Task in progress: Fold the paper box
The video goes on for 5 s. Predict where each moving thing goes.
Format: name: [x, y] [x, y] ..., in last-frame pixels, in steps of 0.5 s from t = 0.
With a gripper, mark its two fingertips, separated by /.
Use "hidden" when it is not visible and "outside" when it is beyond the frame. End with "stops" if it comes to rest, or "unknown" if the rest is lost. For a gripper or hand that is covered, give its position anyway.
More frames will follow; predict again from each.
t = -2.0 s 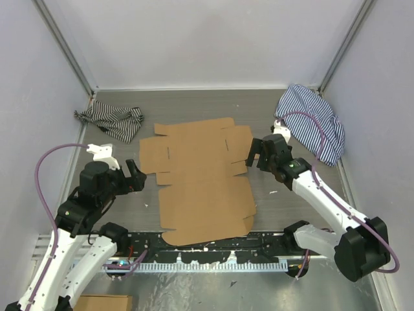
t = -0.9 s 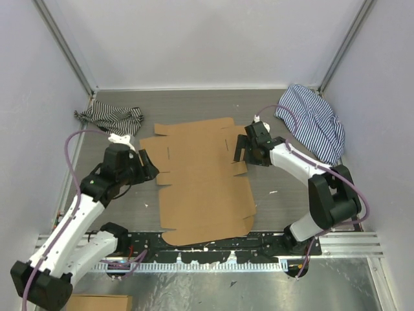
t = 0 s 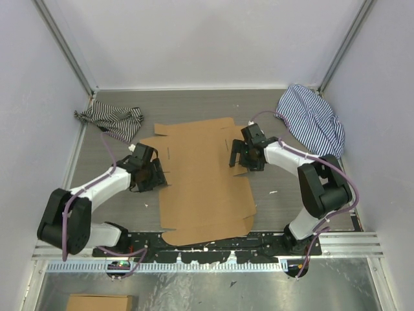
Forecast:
brown cardboard box blank: [200, 179] [201, 178] [194, 177] [190, 177] [191, 177] [191, 177] [198, 180] [200, 181] [200, 181] [199, 182] [197, 183]
robot's left gripper: [152, 188]/[165, 183] [158, 179]/[170, 174] [167, 173]/[178, 169] [170, 176]/[181, 172] [171, 175]/[181, 172] [177, 174]/[186, 171] [188, 178]/[197, 176] [186, 157]/[199, 154] [154, 137]/[165, 129] [147, 128]/[157, 121] [149, 134]/[160, 128]
robot's right gripper: [231, 166]/[250, 169] [226, 164]/[244, 166] [215, 167]/[233, 166] [205, 165]/[224, 164] [199, 169]/[217, 168] [199, 169]/[217, 168] [211, 175]/[230, 175] [227, 144]/[248, 147] [222, 119]/[241, 124] [222, 119]/[239, 124] [220, 117]/[236, 120]

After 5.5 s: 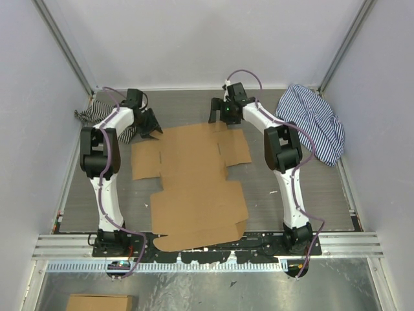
robot's left gripper: [153, 137]/[161, 132] [155, 137]/[162, 133] [157, 137]/[162, 134] [161, 138]/[167, 135] stops
robot's right gripper: [210, 122]/[226, 124] [207, 125]/[223, 127] [199, 120]/[215, 122] [190, 131]/[205, 132] [212, 124]/[230, 128] [218, 126]/[236, 131] [218, 129]/[235, 133] [212, 130]/[229, 133] [204, 128]/[222, 130] [196, 129]/[213, 130] [194, 131]/[212, 131]

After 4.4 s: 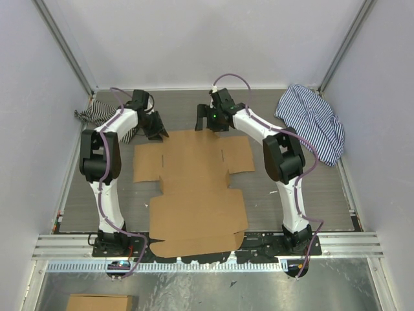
brown cardboard box blank: [196, 191] [196, 191] [196, 191] [195, 191] [196, 190] [198, 189] [202, 191] [202, 191] [202, 191] [203, 190] [208, 172]
robot's left gripper: [162, 139]/[168, 136] [162, 138]/[168, 135] [160, 133]/[166, 129] [163, 132]/[169, 128] [166, 135]/[172, 132] [167, 136]/[173, 133] [161, 134]/[171, 128] [149, 150]/[159, 144] [150, 156]/[160, 149] [157, 162]/[166, 157] [162, 162]/[172, 158]
robot's right gripper: [196, 130]/[213, 131] [194, 131]/[211, 131] [194, 131]/[211, 131] [192, 132]/[209, 132] [191, 133]/[208, 134] [192, 131]/[209, 132] [209, 117]/[227, 119] [229, 163]/[248, 161] [236, 179]/[255, 178] [234, 179]/[241, 179] [238, 158]/[238, 158]

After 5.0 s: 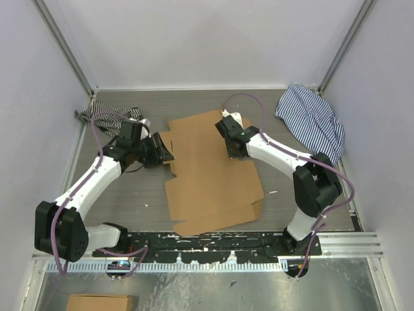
brown cardboard box blank: [208, 172] [210, 170] [210, 177] [210, 178] [210, 177] [208, 175] [210, 172] [210, 175] [203, 177] stops
robot's left gripper: [163, 162]/[173, 158] [162, 149]/[174, 144] [158, 126]/[168, 121] [155, 136]/[165, 132] [157, 135]/[165, 132] [161, 130]/[161, 130] [171, 122]/[171, 122] [172, 140]/[172, 140] [160, 135]/[160, 135] [155, 138]/[155, 138] [162, 137]/[162, 137]
robot's right gripper: [238, 154]/[238, 154] [239, 151]/[239, 151] [232, 155]/[245, 150] [228, 150]/[244, 146] [226, 158]/[240, 155] [225, 175]/[236, 173] [221, 181]/[229, 180] [217, 177]/[225, 176] [216, 175]/[223, 174] [212, 189]/[216, 188] [207, 153]/[221, 150]

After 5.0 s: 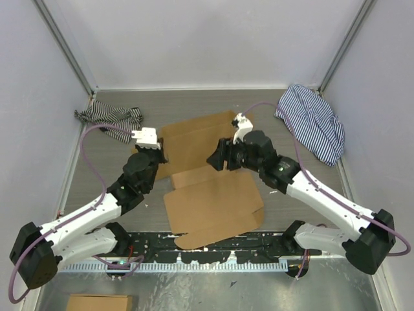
brown cardboard box blank: [204, 178] [206, 181] [209, 182] [211, 183] [212, 183] [225, 174] [226, 171] [225, 170] [223, 168] [222, 166] [220, 166]
robot's left gripper: [161, 137]/[161, 137] [166, 137]/[166, 137] [177, 141]/[177, 141] [176, 142]/[176, 142] [177, 143]/[177, 143] [165, 143]/[179, 147] [146, 147]/[164, 152] [168, 162]/[176, 165] [169, 166]/[178, 169] [172, 162]/[183, 165] [176, 155]/[188, 157]
robot's right gripper: [208, 159]/[221, 156] [203, 119]/[218, 124] [211, 117]/[228, 131] [210, 117]/[223, 132] [210, 123]/[217, 133] [215, 133]/[216, 134] [210, 135]/[211, 136] [205, 134]/[205, 134] [200, 132]/[200, 133] stops

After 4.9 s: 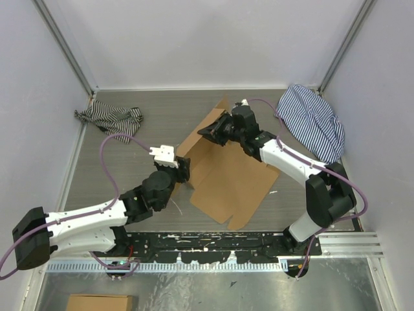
brown cardboard box blank: [221, 166] [219, 165] [219, 163] [219, 163] [219, 163] [224, 169] [217, 170] [213, 174] [218, 183] stops
robot's left gripper: [176, 156]/[188, 158] [162, 153]/[175, 155] [162, 150]/[184, 157] [171, 146]/[190, 157] [175, 149]/[183, 156] [178, 146]/[178, 146] [173, 141]/[173, 141] [175, 139]/[175, 139] [181, 146]/[181, 146] [181, 144]/[181, 144] [180, 143]/[180, 143]
robot's right gripper: [199, 133]/[199, 133] [198, 134]/[198, 134] [191, 134]/[192, 134] [191, 134]/[192, 134] [192, 134]/[192, 134] [198, 129]/[203, 135] [242, 108]/[256, 116] [262, 101]/[274, 109] [265, 110]/[272, 115] [259, 119]/[266, 123] [256, 124]/[262, 127]

